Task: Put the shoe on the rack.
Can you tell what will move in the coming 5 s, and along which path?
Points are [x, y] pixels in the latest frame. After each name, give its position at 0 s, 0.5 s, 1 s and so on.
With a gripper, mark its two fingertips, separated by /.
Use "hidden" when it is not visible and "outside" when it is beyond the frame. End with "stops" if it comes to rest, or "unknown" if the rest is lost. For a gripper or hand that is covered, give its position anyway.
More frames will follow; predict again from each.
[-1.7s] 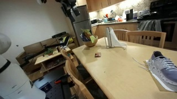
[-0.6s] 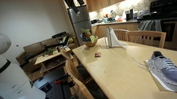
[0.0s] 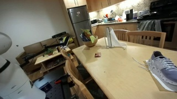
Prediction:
gripper: outside [120, 10]/[111, 10] [119, 15]/[110, 12] [132, 15]/[126, 12] [149, 17]/[143, 12] [164, 18]/[158, 12] [167, 24]/[163, 17] [173, 24]/[166, 19] [168, 36]/[160, 32] [168, 45]/[161, 41] [164, 48]/[158, 44]

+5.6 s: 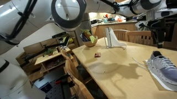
purple-grey running shoe: [164, 68] [164, 68] [164, 68] [164, 68] [164, 68] [165, 68] [165, 68] [165, 68] [166, 69] [166, 70] [168, 70]
white paper towel sheet: [164, 75] [164, 75] [164, 75] [164, 75] [164, 74] [165, 74] [165, 74] [165, 74] [166, 75] [166, 75] [168, 76]
gripper: [161, 48]/[156, 44] [156, 54]/[150, 51] [155, 57]/[149, 55] [160, 55]/[153, 52] [161, 55]/[153, 52] [163, 54]/[154, 51] [164, 53]/[155, 50] [162, 55]/[154, 51] [163, 56]/[156, 52] [162, 55]/[159, 53] [162, 56]/[161, 55]

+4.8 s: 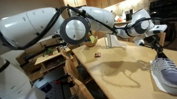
purple-grey running shoe: [166, 70] [170, 69] [171, 68] [174, 65] [176, 62] [176, 63] [176, 67] [168, 69] [160, 71] [155, 73] [153, 74]
white paper towel sheet: [167, 76] [169, 77] [170, 77] [170, 77] [170, 77] [169, 78] [168, 80] [168, 81] stops
gripper: [162, 55]/[160, 54] [165, 53]/[164, 53] [166, 51]/[165, 51] [166, 50]/[165, 50] [171, 42]/[170, 41] outside [173, 51]/[172, 51] [165, 53]/[164, 52] [157, 54]/[156, 53] [153, 54]/[153, 53] [154, 55]/[154, 54]

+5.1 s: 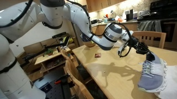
purple-grey running shoe: [153, 74] [149, 56] [152, 55] [155, 55] [158, 55] [176, 65] [176, 71] [176, 71] hidden hidden hidden
gripper: [153, 55]/[153, 54] [144, 38]/[144, 37] [144, 26]/[144, 24] [155, 26]/[156, 25] [162, 25]/[162, 23] outside outside outside outside stops

